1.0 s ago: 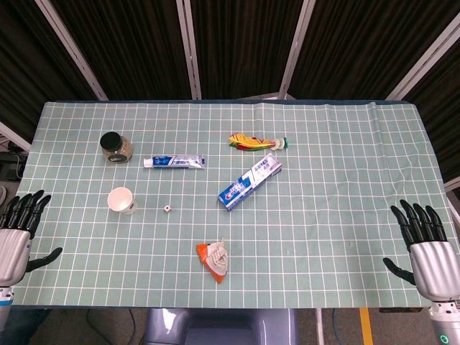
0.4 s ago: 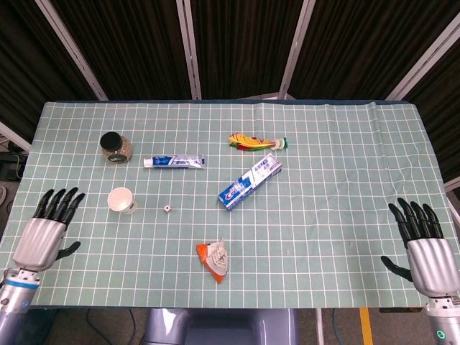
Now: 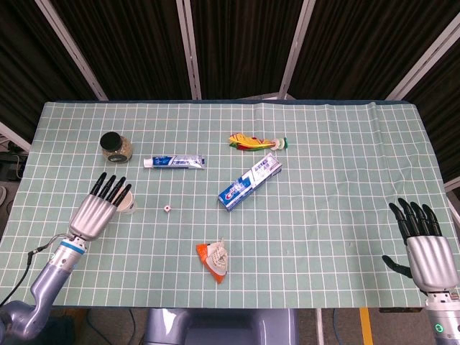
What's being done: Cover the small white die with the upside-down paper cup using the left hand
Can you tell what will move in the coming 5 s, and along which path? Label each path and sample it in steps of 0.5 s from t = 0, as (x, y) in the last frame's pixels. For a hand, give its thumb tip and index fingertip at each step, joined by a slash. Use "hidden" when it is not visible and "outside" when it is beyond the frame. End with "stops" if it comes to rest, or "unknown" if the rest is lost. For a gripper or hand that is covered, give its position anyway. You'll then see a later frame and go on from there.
white paper cup: (122, 201) (122, 201) (121, 201) (120, 208) (119, 212) (120, 206) (124, 201) (122, 204) (121, 206) (119, 207) (131, 206)
left robot hand: (115, 211)/(130, 185) (124, 211)/(139, 185) (121, 211)/(136, 198) (116, 220)/(125, 193) (120, 223)/(118, 196) (119, 222)/(119, 176) (115, 222)/(131, 181) (125, 221)/(141, 188) (128, 219)/(141, 197) (126, 218)/(139, 202) (136, 217)/(139, 196)

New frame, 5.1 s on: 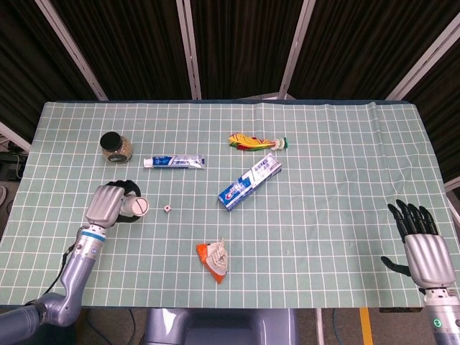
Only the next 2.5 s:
white paper cup: (134, 206) (155, 198) (165, 201) (170, 205) stops
left robot hand: (139, 216)/(139, 195) (156, 207)/(154, 185) (165, 208)/(162, 188) (171, 213)/(169, 183) (161, 213)/(153, 165) (118, 224)/(114, 173)

